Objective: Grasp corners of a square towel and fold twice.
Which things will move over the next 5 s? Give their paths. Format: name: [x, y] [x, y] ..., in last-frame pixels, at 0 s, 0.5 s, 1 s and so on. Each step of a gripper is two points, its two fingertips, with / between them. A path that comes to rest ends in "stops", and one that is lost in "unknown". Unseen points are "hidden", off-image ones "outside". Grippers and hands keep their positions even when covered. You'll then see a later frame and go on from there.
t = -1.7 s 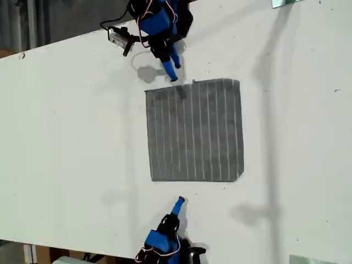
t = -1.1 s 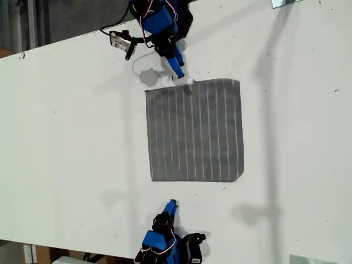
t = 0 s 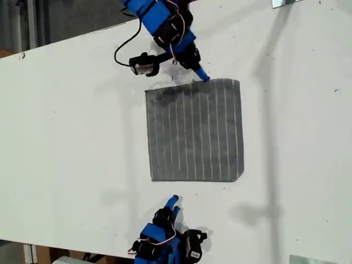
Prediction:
gray striped towel: [195, 131] [195, 131] [195, 131] [196, 132] [196, 133] [195, 133] [196, 133] [196, 133] [194, 139] [182, 141] [171, 142]
robot's left gripper: [177, 204]/[177, 197] [179, 199]/[179, 193] [182, 199]/[182, 192] [187, 198]/[188, 191] [198, 191]/[200, 184] [215, 189]/[218, 183] [228, 180]/[233, 173] [237, 173]/[238, 173] [230, 180]/[230, 180] [193, 175]/[194, 175] [165, 184]/[165, 183]
robot's right gripper: [194, 58]/[200, 75] [223, 66]/[231, 82] [225, 78]/[231, 89] [228, 88]/[228, 88] [224, 100]/[224, 100] [223, 102]/[223, 103] [224, 101]/[225, 101] [225, 98]/[225, 98] [213, 94]/[213, 94] [191, 104]/[191, 104] [161, 104]/[162, 104]

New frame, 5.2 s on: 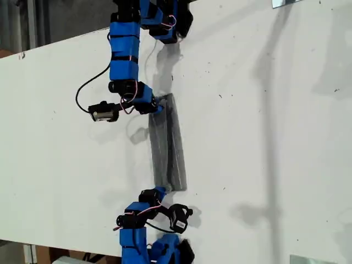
gray striped towel: [167, 143] [167, 143] [167, 142] [167, 142] [167, 141] [162, 120] [159, 103] [157, 104] [159, 120] [158, 122] [159, 124]
robot's left gripper: [163, 187]/[163, 187] [161, 187]/[161, 187] [166, 187]/[166, 184] [167, 187]/[169, 171] [167, 187]/[169, 173] [170, 190]/[171, 178] [168, 192]/[169, 181] stops
robot's right gripper: [157, 105]/[157, 105] [159, 100]/[159, 101] [161, 96]/[162, 100] [157, 89]/[163, 107] [157, 88]/[161, 99] [158, 73]/[158, 74] [157, 61]/[157, 62] [149, 72]/[149, 73] [146, 108]/[146, 108] [152, 126]/[152, 126] [152, 132]/[157, 142]

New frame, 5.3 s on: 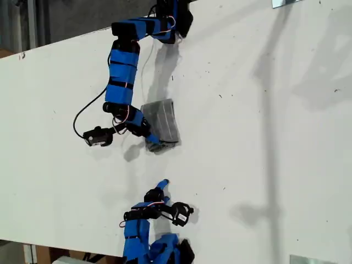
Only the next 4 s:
robot's left gripper: [167, 193]/[167, 181] [167, 193]/[167, 181] [167, 193]/[167, 181] [167, 209]/[167, 204] [171, 213]/[174, 208] [171, 216]/[174, 208] [175, 217]/[176, 210] [182, 212]/[180, 207] [185, 205]/[188, 202]
robot's right gripper: [146, 129]/[152, 141] [163, 91]/[165, 105] [173, 76]/[173, 87] [173, 66]/[170, 76] stops

